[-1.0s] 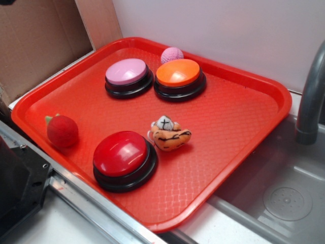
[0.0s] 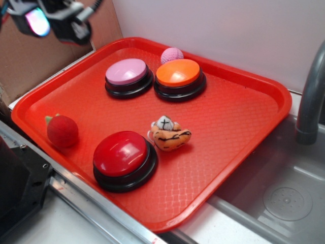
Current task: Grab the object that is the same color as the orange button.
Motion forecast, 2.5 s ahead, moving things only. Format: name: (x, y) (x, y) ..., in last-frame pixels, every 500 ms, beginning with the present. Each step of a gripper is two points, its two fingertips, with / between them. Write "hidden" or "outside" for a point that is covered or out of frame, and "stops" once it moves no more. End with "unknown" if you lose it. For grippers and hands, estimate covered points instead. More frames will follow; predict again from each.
orange plush tiger: (170, 135) (170, 135) (171, 136) (173, 136) (160, 118) (136, 78)
robot's right gripper: (52, 40)/(85, 43) (117, 92)/(152, 95) (143, 121)/(178, 127) (157, 127)/(191, 131) (156, 125)/(179, 129) (131, 72)/(152, 77)

